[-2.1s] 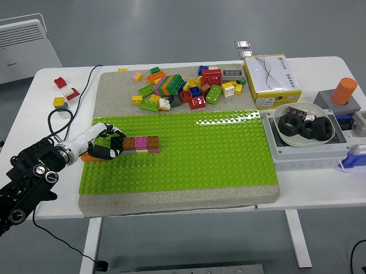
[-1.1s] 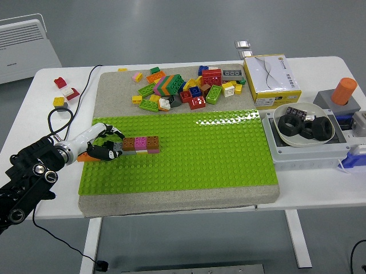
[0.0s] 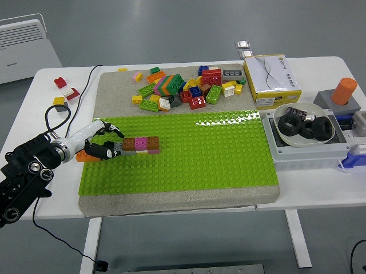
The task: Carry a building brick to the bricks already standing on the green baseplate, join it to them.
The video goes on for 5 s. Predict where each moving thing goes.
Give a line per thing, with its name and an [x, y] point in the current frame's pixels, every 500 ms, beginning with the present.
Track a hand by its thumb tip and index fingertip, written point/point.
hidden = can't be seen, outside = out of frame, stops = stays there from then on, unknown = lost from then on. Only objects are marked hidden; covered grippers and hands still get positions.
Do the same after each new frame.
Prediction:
robot hand: [121, 152]/[124, 138] [113, 154]/[114, 137] [109, 155]/[111, 138] [110, 156]/[113, 140] [110, 156]/[113, 140] [110, 151]/[114, 138] [111, 149]/[115, 138] [112, 149]/[117, 139] [112, 152]/[117, 137] [109, 155]/[114, 134] [109, 154]/[113, 134]

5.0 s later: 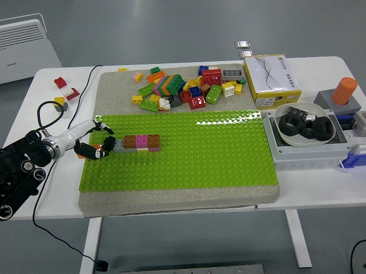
black building brick: [109, 144] [109, 144] [109, 144] [109, 144] [109, 144] [111, 143] [112, 142] [114, 142] [117, 142] stops
robot hand: [109, 154]/[113, 134] [110, 154]/[114, 137] [109, 153]/[114, 137] [109, 152]/[114, 137] [109, 152]/[113, 137] [111, 150]/[114, 137] [112, 148]/[116, 136] [114, 148]/[118, 136] [117, 148]/[122, 136] stops

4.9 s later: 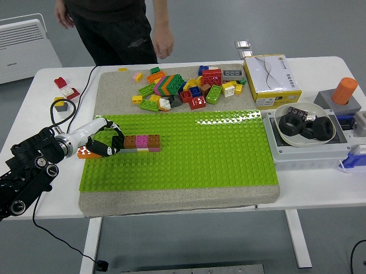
robot hand: [120, 149]/[124, 137] [120, 150]/[124, 137] [120, 150]/[124, 137] [124, 149]/[123, 137] [125, 151]/[124, 136] [130, 143]/[129, 124] [129, 140]/[118, 117] [130, 140]/[115, 131] [130, 143]/[119, 140] [132, 146]/[117, 140] [134, 144]/[118, 140]

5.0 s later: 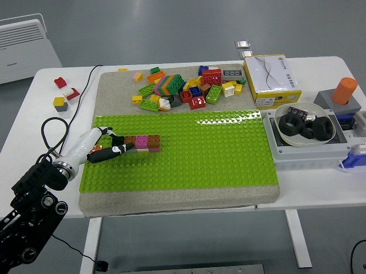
robot hand: [134, 144]/[118, 140] [133, 143]/[118, 139] [133, 144]/[118, 140] [133, 144]/[118, 139] [133, 141]/[119, 136] [125, 130]/[111, 122] [109, 129]/[97, 109] [107, 129]/[99, 107] [109, 130]/[102, 109] [111, 137]/[105, 116] [112, 142]/[107, 121]

